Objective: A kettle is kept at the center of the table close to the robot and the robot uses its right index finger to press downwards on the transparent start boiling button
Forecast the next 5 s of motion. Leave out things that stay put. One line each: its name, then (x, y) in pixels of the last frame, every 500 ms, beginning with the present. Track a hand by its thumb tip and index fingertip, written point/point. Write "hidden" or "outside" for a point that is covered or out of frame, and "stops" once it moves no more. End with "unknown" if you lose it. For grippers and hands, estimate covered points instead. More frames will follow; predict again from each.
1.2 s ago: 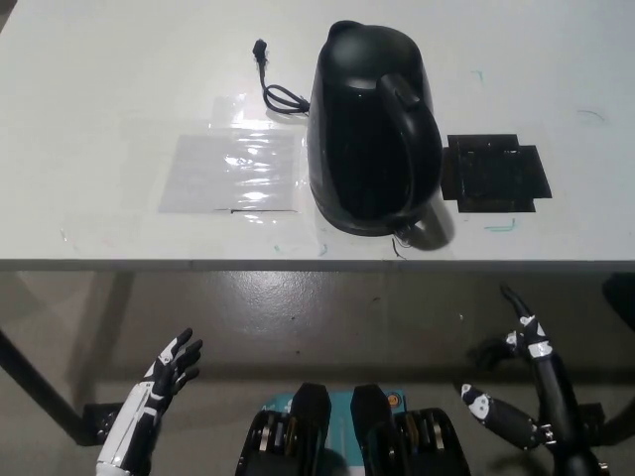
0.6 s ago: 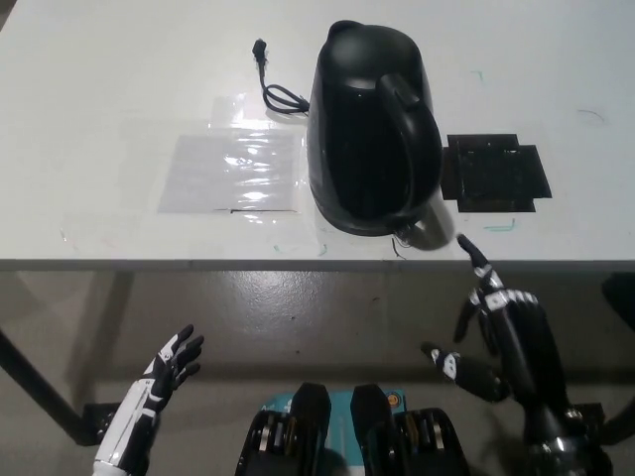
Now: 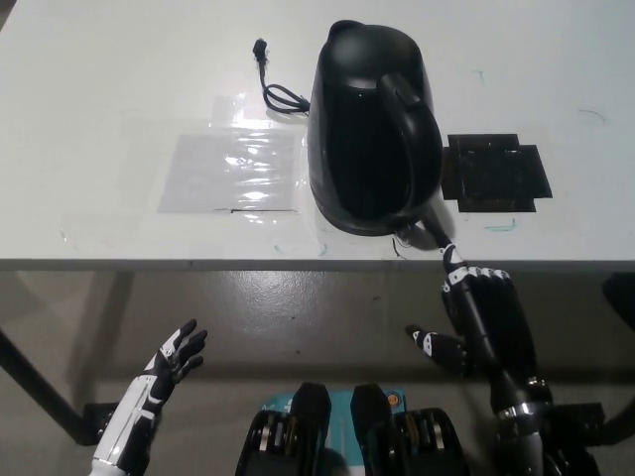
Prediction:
right robot hand: (408, 329)/(425, 212) (408, 338)/(413, 226) (407, 333)/(409, 227) (406, 329)/(405, 227) (405, 330)/(402, 228) (403, 330)/(400, 229) (403, 326)/(401, 227) (403, 322)/(404, 226) (403, 319)/(407, 225) (400, 315)/(405, 224) (395, 321)/(403, 222)

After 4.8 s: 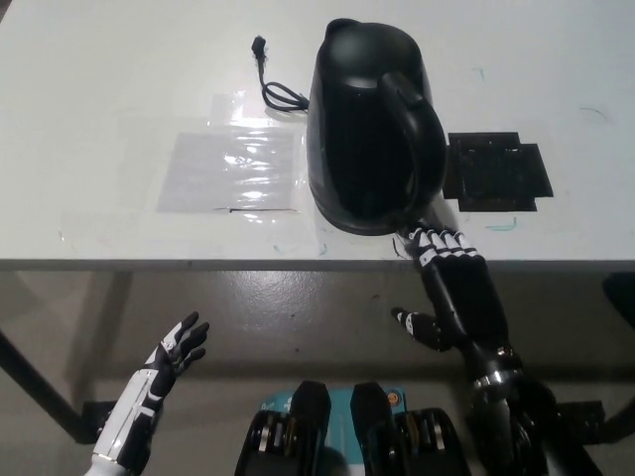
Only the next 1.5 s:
right robot hand: (393, 311)/(403, 221) (400, 339)/(402, 225) (481, 386)/(519, 282) (489, 402)/(554, 297)

